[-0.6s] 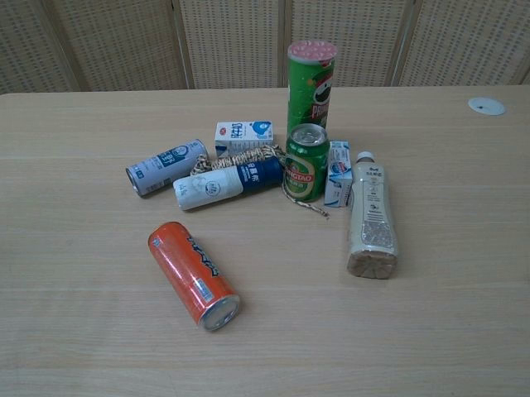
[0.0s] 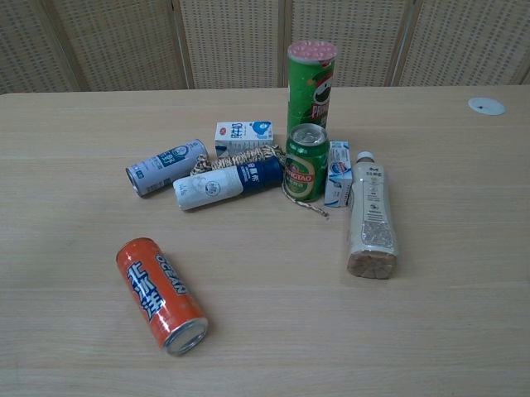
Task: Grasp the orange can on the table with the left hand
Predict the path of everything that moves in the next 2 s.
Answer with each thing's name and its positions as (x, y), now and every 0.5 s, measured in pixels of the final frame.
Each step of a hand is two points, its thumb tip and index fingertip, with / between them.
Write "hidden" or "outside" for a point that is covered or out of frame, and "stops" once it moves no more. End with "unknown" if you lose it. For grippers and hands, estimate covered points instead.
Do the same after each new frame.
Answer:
orange soda can: (161, 296) (130, 319) (123, 320) (118, 309) (104, 179)
grey five-fingered robot hand: outside (80, 342)/(199, 279) (108, 361)/(215, 310) (108, 352)/(172, 311) (116, 230)/(164, 179)

